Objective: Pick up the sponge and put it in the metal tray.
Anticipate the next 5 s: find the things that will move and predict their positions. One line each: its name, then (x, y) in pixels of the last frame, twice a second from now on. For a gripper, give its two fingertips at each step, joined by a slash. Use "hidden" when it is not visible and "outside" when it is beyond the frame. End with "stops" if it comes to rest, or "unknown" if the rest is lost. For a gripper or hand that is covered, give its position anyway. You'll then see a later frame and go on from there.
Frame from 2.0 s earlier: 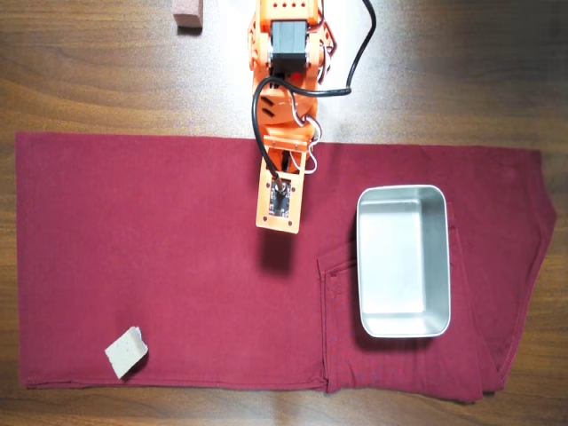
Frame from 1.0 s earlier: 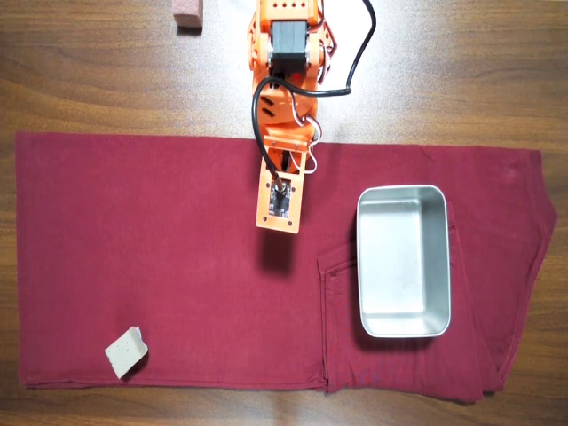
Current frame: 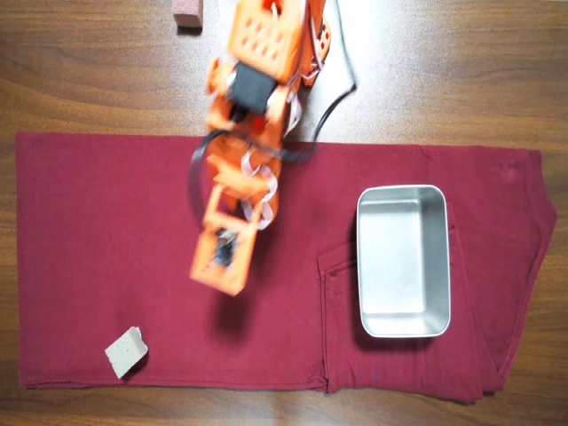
beige sponge: (126, 352) (126, 352) (126, 352) (126, 352) hidden (378, 348) (411, 269) hidden hidden (383, 222) (383, 222)
orange robot gripper: (229, 247)/(238, 249) (149, 309)/(177, 334) (105, 346)/(141, 382) (111, 342)/(137, 373) (198, 367)/(228, 377) (358, 352)/(397, 343) (392, 267)/(425, 255) (389, 251)/(420, 240) (387, 245)/(440, 232) (356, 264)/(388, 258) (323, 259)/(332, 259)

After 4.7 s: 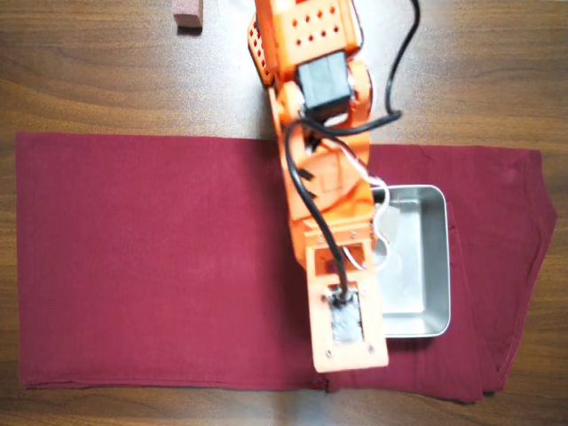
orange robot gripper: (335, 277)/(343, 276) (316, 247)/(324, 247) (297, 218)/(305, 218) (282, 194)/(289, 195) stops

